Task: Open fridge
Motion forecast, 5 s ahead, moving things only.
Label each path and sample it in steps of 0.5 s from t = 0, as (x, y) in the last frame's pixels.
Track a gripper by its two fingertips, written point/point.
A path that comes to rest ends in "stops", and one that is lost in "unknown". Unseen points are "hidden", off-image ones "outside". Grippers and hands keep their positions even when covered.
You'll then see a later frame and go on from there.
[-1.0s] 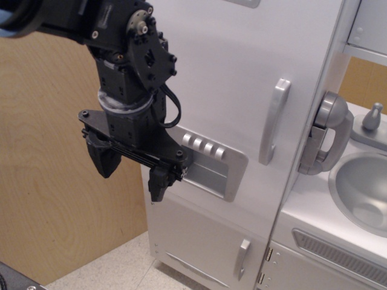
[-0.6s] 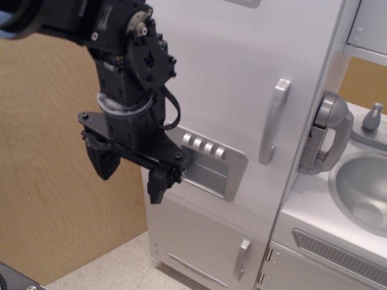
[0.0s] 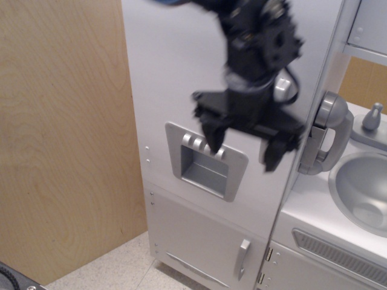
white fridge door with dispenser: (220, 98) (220, 98) (220, 98) (220, 98) (210, 108) (204, 113) (203, 114) (203, 114) (203, 114) (184, 121) (135, 132)
black two-finger gripper: (215, 153)/(269, 171) (232, 111)/(284, 125) (241, 109)/(280, 124) (257, 116)/(278, 125) (230, 140)/(249, 149) (196, 170)/(241, 197) (242, 192)/(294, 227) (288, 181)/(340, 213) (283, 153)/(333, 179) (239, 157)/(287, 183) (167, 184)/(215, 219)

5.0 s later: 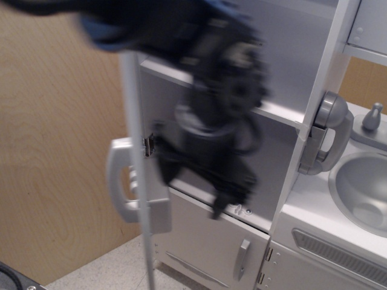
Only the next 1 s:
white fridge door with dispenser: (135, 132) (84, 127) (64, 120)
black two-finger gripper: (167, 184)/(215, 219) (89, 176)/(136, 210) (49, 158)/(90, 188)

